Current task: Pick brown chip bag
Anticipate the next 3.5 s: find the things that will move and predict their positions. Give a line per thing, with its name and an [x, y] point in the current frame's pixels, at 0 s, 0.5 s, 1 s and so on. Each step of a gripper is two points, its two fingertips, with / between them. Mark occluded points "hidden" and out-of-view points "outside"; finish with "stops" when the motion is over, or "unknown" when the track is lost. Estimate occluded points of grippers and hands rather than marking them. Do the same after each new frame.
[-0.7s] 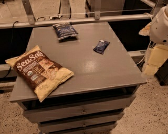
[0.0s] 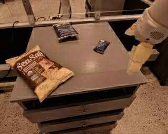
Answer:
brown chip bag: [39, 72] [39, 72] [39, 72] [39, 72] [39, 72] [40, 71] [43, 66] [45, 62]
robot gripper: [130, 73]/[125, 33] [100, 71]/[95, 37] [75, 75]/[72, 43] [57, 82]/[54, 50] [48, 87]/[49, 56] [45, 86]/[48, 60] [46, 77]/[48, 60] [47, 67]/[49, 60]

